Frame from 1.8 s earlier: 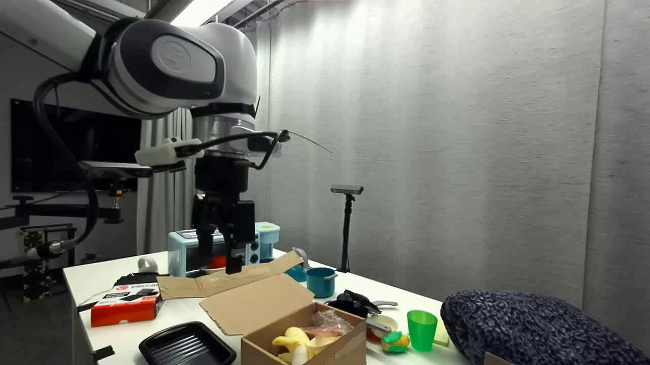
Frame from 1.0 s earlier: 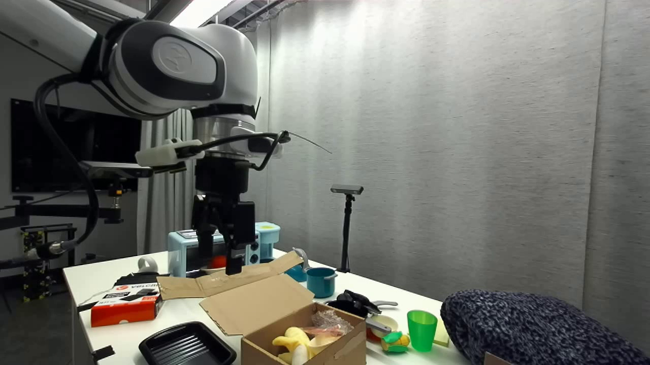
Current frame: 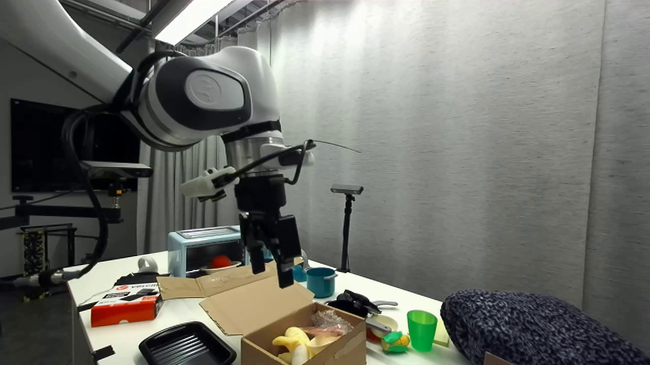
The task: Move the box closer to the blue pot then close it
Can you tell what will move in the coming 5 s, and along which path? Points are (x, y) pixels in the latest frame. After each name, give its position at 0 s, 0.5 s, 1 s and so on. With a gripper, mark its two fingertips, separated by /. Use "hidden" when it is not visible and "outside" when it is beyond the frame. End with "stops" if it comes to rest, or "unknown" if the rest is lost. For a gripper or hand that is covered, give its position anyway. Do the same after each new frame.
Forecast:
open cardboard box with toy food: (282, 322) (282, 322) (282, 322) (282, 322) (282, 322) (282, 322) (273, 321) (259, 324) stops
gripper: (284, 283)/(259, 271) (332, 328)/(305, 313) (335, 333)/(308, 318) (338, 343)/(310, 331) (353, 364)/(325, 346) outside/(340, 355) (334, 354)/(327, 342) (312, 319)/(312, 318) (319, 324)/(319, 324) (351, 351)/(351, 350) outside

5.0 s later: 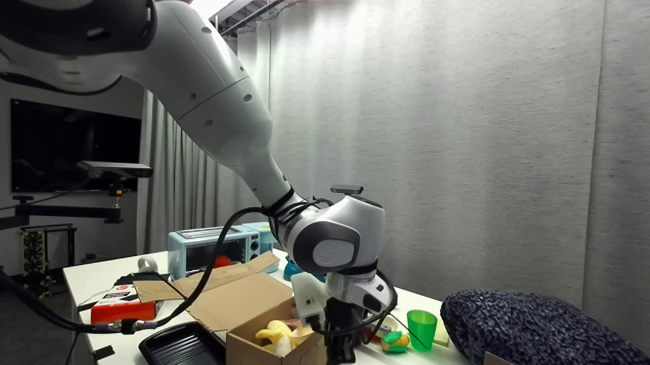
open cardboard box with toy food: (260, 322) (244, 328) (231, 331) (241, 321) (239, 322) (236, 320) (234, 318) (229, 312) stops
gripper: outside (308, 348)/(308, 348) (302, 321)/(302, 320) (348, 328)/(348, 328) (353, 356)/(353, 356) (306, 343)/(306, 342) (285, 326)/(285, 326) (281, 317)/(281, 317) (281, 304)/(281, 304) (265, 298)/(265, 298) (248, 298)/(248, 297)

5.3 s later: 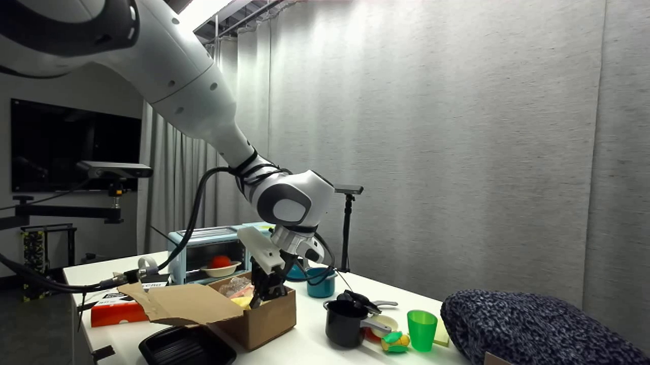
open cardboard box with toy food: (229, 309) (229, 309) (229, 309) (229, 309) (229, 309) (233, 308) (254, 303) (268, 300) (277, 297) stops
gripper: (254, 307)/(254, 307) (262, 295)/(262, 295) (279, 278)/(279, 277) (280, 278)/(280, 278) (289, 289)/(289, 289) (283, 293)/(283, 293) (303, 296)/(303, 296) (325, 294)/(325, 294) (327, 285)/(327, 284) (310, 258)/(309, 258) (279, 253)/(279, 252)

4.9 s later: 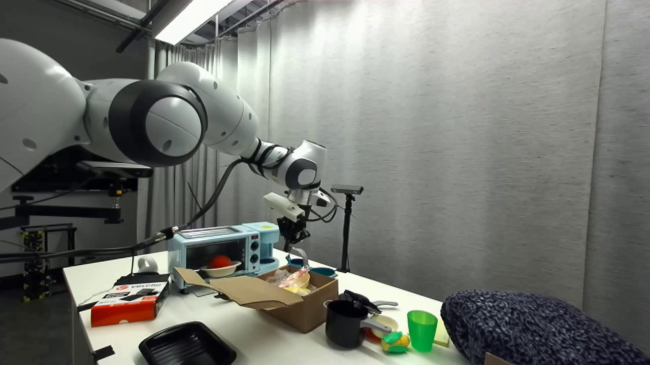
gripper: (288, 251)/(288, 251) (256, 257)/(256, 257) (237, 259)/(237, 259) (235, 265)/(235, 265) (231, 275)/(230, 275) (231, 268)/(231, 268) (231, 269)/(231, 269) (236, 269)/(235, 269) (211, 287)/(211, 286) (202, 297)/(201, 297) (220, 295)/(220, 295)

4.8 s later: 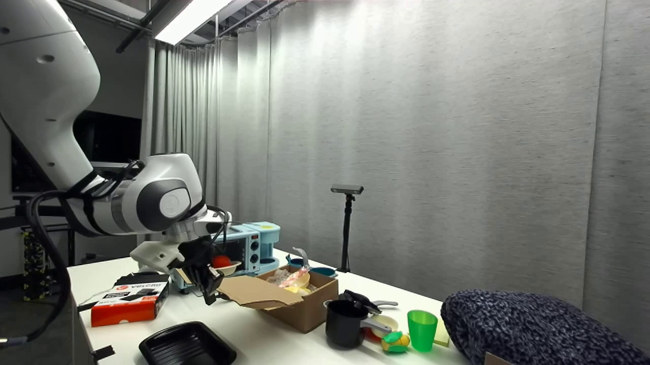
open cardboard box with toy food: (278, 297) (281, 293) (283, 288) (284, 286) (281, 290) (279, 293) (281, 290) (287, 282) (293, 273) (291, 277) (284, 288)
gripper: (211, 300)/(211, 300) (235, 281)/(235, 281) (251, 258)/(251, 258) (266, 248)/(265, 248) (240, 296)/(240, 296) (193, 332)/(193, 332) (221, 308)/(221, 308) (247, 301)/(247, 301) (263, 274)/(263, 274) (270, 241)/(270, 241) (270, 230)/(270, 230)

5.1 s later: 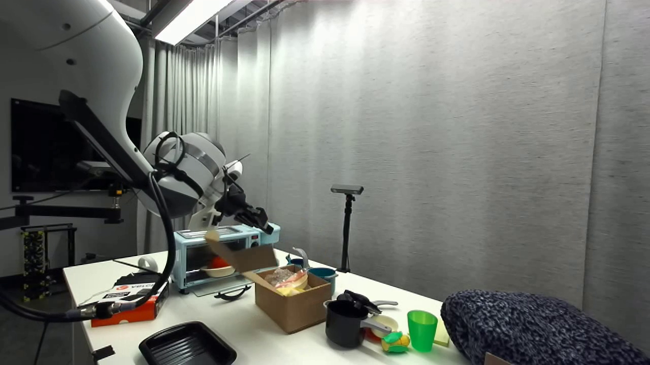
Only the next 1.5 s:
open cardboard box with toy food: (282, 291) (268, 300) stops
gripper: (270, 231)/(270, 231) (267, 249)/(267, 249) (224, 285)/(224, 285) (169, 309)/(169, 309)

